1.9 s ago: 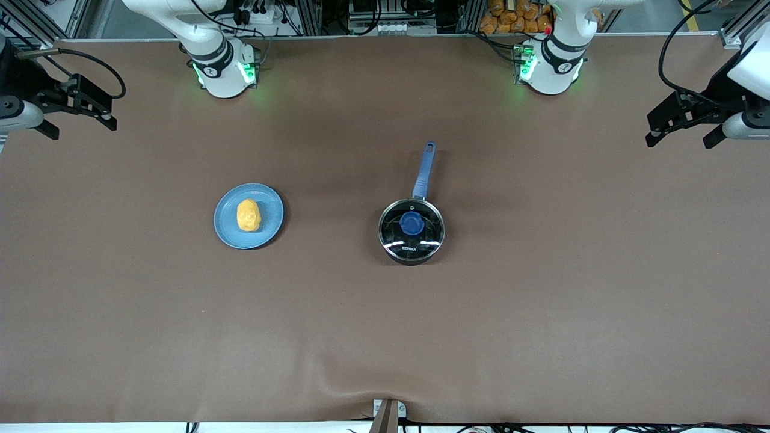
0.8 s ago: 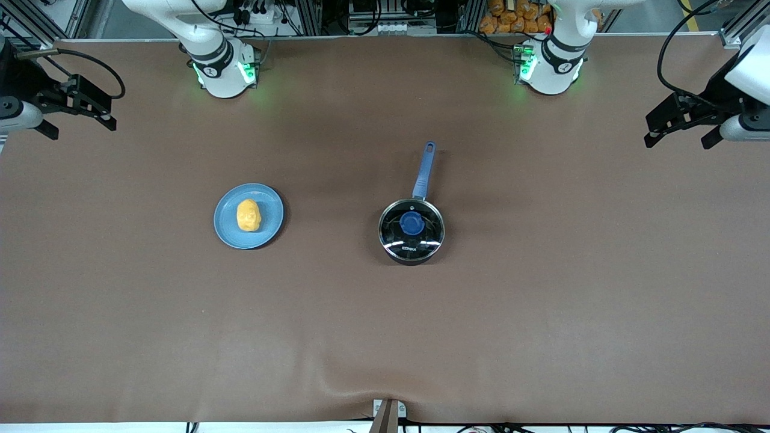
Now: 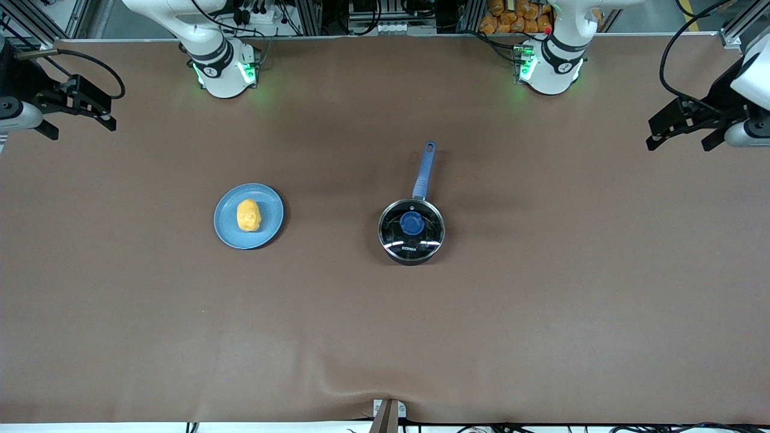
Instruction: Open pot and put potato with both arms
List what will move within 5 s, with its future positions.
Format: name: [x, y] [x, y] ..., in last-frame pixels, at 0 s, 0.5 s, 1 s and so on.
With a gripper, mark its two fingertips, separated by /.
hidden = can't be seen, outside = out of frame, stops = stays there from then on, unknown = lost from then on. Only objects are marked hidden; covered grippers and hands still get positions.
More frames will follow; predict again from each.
glass lid with blue knob: [411, 230] [411, 230] [411, 230] [411, 230] [411, 230] [411, 230] [411, 230] [411, 230] [412, 230] [412, 232] [447, 238]
robot's left gripper: [651, 147]/[702, 146] [643, 156]/[691, 155] [634, 157]/[683, 157] [517, 177]/[561, 174] [432, 204]/[471, 197] [410, 220]/[445, 211] [397, 227]/[431, 218] [397, 230]/[430, 221] [398, 230]/[430, 221] [404, 232]/[424, 225] [426, 237]/[448, 228]
robot's right gripper: [60, 135]/[113, 127] [60, 135]/[113, 127] [60, 135]/[113, 127] [62, 135]/[114, 127] [62, 136]/[115, 127] [59, 136]/[112, 128] [55, 137]/[107, 130] [55, 137]/[107, 130] [55, 138]/[107, 131] [65, 146]/[116, 138] [112, 194]/[155, 187]

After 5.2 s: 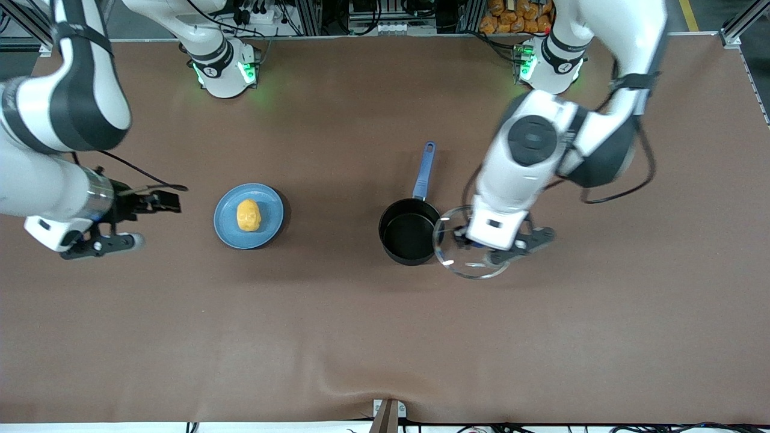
glass lid with blue knob: [472, 242] [545, 236] [547, 239] [548, 243] stops
yellow potato: [248, 215] [248, 215] [248, 215] [248, 215] [249, 216] [262, 217] [299, 220] [336, 222] [379, 224] [408, 225] [410, 226]
robot's left gripper: [464, 245]/[487, 235] [542, 238]/[566, 232] [552, 242]/[573, 237] [543, 246]/[563, 243] [545, 248]/[568, 244] [550, 255]/[579, 250] [590, 232]/[626, 224] [645, 178]/[692, 171] [654, 171]/[702, 165] [649, 167]/[698, 162] [657, 142]/[708, 137]
robot's right gripper: [135, 214]/[176, 207] [190, 218]/[226, 212] [223, 220]/[255, 215] [228, 212]/[258, 209] [232, 214]/[260, 211] [242, 213]/[261, 211] [249, 217]/[269, 215] [321, 217]/[343, 218] [388, 216]/[410, 220] [402, 220]/[422, 224] [405, 217]/[424, 222]

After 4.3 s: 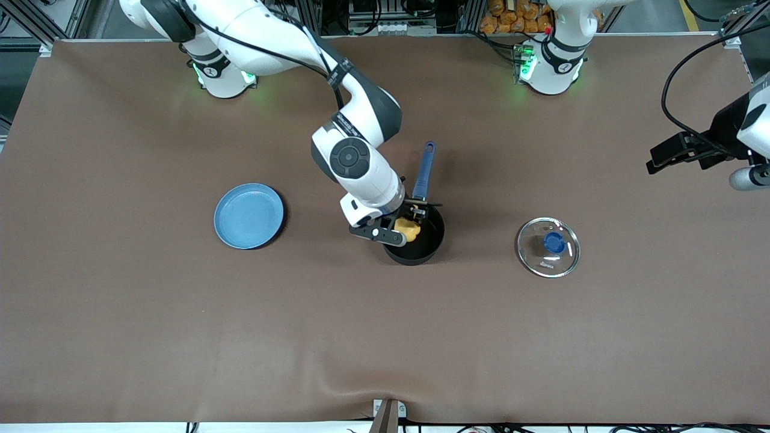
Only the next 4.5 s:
robot's left gripper: [652, 170]/[699, 164] [656, 154]/[706, 149] [655, 136]/[705, 131] [646, 145]/[694, 142] [649, 146]/[697, 142] [649, 148]/[697, 144] [647, 150]/[694, 146] stops
robot's right gripper: [398, 218]/[418, 222] [405, 217]/[424, 221] [405, 219]/[424, 223] [404, 222]/[424, 227] [399, 221]/[429, 227] [390, 219]/[425, 226] [307, 228]/[346, 239] [215, 217]/[259, 227] [104, 204]/[152, 203] [54, 153]/[107, 153]

